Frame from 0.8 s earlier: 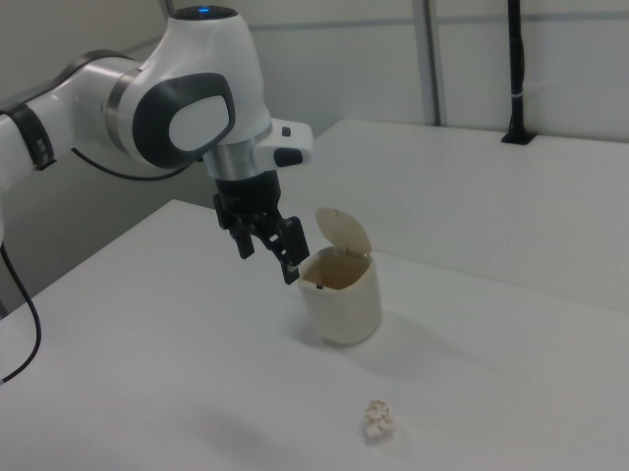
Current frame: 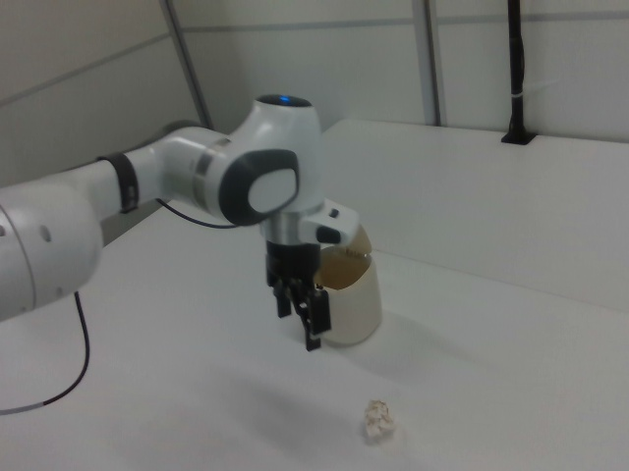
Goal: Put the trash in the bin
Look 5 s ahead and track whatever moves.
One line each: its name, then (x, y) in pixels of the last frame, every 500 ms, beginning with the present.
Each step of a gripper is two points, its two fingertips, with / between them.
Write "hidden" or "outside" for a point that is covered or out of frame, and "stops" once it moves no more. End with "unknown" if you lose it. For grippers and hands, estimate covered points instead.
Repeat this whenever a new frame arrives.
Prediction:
crumpled paper ball: (378, 420) (378, 420) (378, 420) (368, 388) (354, 348) (340, 307) hidden hidden hidden hidden hidden
gripper: (312, 346)/(285, 316) (377, 409)/(353, 373) (389, 431)/(365, 395) (390, 438)/(372, 411) (392, 398)/(381, 385) (353, 315)/(339, 307) (336, 259)/(322, 254) (343, 270)/(309, 257) (330, 289)/(290, 273) (300, 294)/(260, 276) (279, 288)/(236, 271)

